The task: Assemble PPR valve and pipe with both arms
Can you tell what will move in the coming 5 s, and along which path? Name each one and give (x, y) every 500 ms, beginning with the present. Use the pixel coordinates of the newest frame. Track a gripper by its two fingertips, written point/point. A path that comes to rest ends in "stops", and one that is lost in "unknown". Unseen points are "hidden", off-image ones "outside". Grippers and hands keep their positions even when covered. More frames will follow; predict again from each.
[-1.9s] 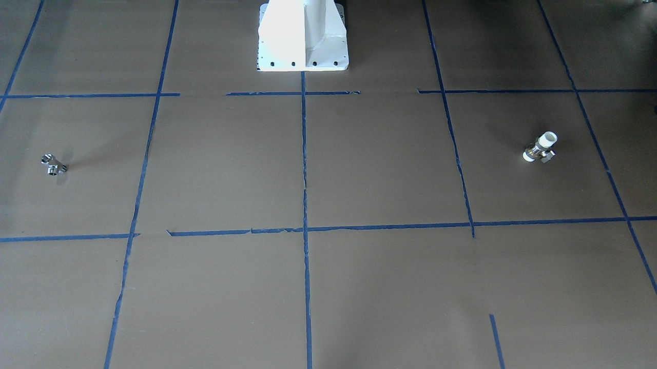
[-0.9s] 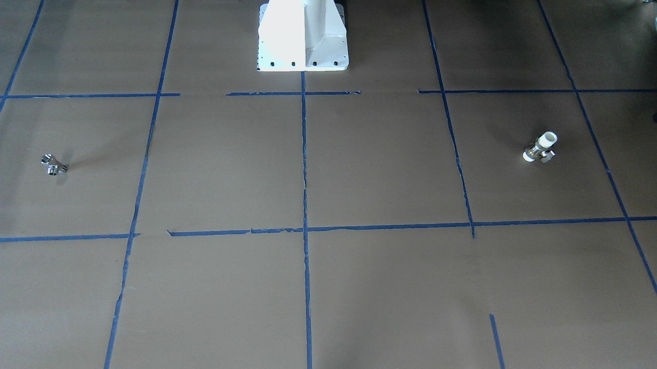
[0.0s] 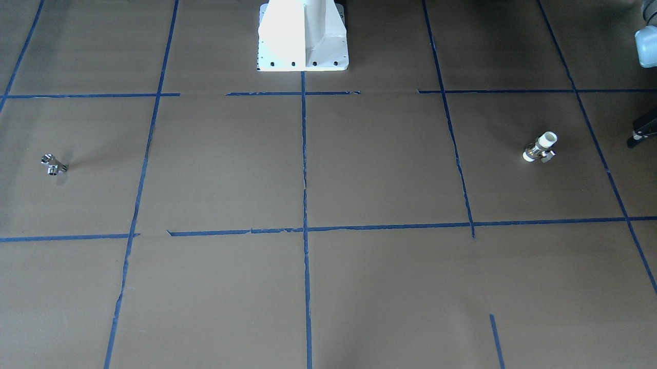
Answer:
white PPR valve: (540, 148) (540, 148) (540, 148) (540, 148) (538, 147) (535, 146) (531, 145) (484, 146) (407, 142) (353, 142) (327, 147)
robot's left gripper: outside/(629, 145) (610, 149)/(575, 148) (579, 144)/(546, 143) (570, 141)/(537, 140) (565, 140)/(533, 139) (553, 142)/(538, 141) (545, 138)/(532, 136) (512, 143)/(498, 143) (428, 136)/(415, 139) (336, 135)/(323, 140) (306, 141)/(294, 147)

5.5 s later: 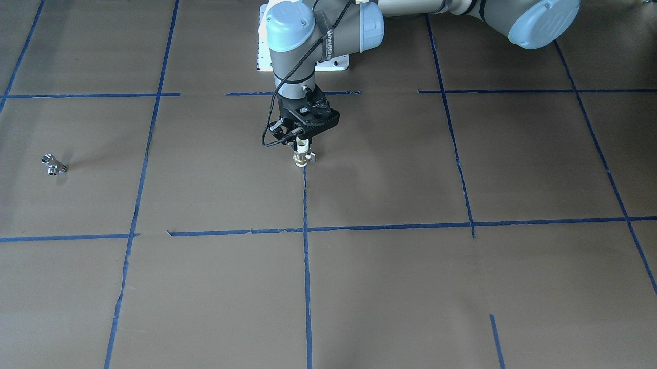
robot's left gripper: (307, 145)/(295, 151) (311, 146)/(296, 152) (323, 139)/(288, 150) (377, 136)/(339, 140) (483, 157)/(442, 151) (640, 165)/(596, 154) outside outside stops
robot's right gripper: outside outside outside outside outside outside outside (42, 182)/(1, 188) (63, 166)/(26, 172) (68, 162)/(31, 168) (68, 166)/(35, 171)

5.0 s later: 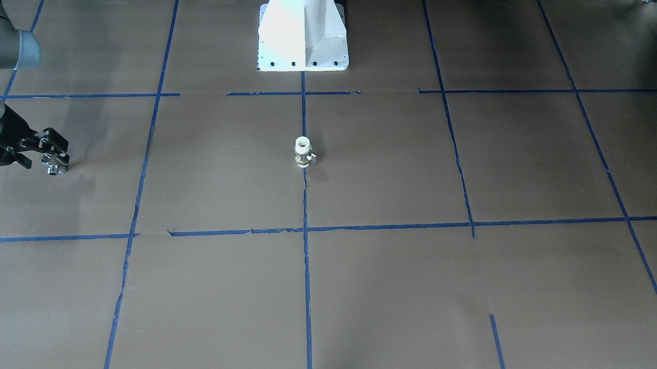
small chrome pipe fitting: (53, 165) (68, 171) (83, 177) (98, 183) (175, 178) (235, 162) (277, 137) (299, 127) stops
robot's right gripper: (68, 165)/(34, 170) (61, 168)/(49, 170) (68, 165)/(57, 168) (102, 184)/(90, 186) (180, 183)/(168, 183) (257, 162)/(246, 159) (294, 137)/(284, 133) (307, 130)/(297, 125) (305, 136)/(295, 132) stops

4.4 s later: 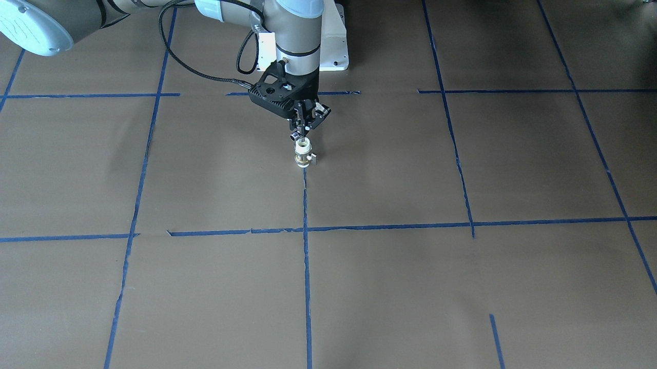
robot's right gripper: (305, 137)/(295, 132) (305, 136)/(296, 131) (306, 137)/(296, 133) (305, 138)/(295, 133) (305, 138)/(296, 133) (304, 139)/(294, 135) (304, 140)/(294, 135) (306, 142)/(296, 138) (306, 146)/(296, 141) (311, 145)/(291, 137) (295, 159)/(257, 148)

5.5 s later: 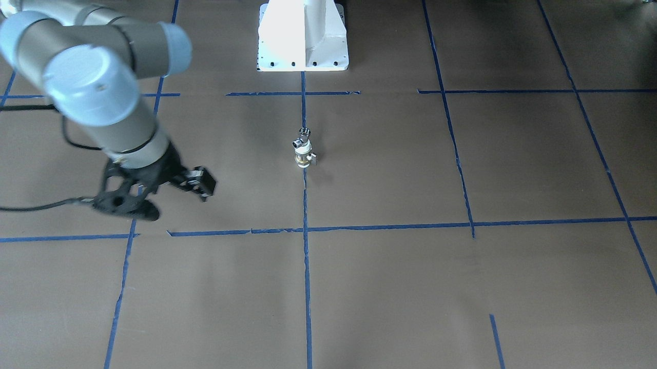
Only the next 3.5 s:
robot's right gripper: (202, 200)/(157, 194) (62, 220)/(11, 225) outside outside outside stops

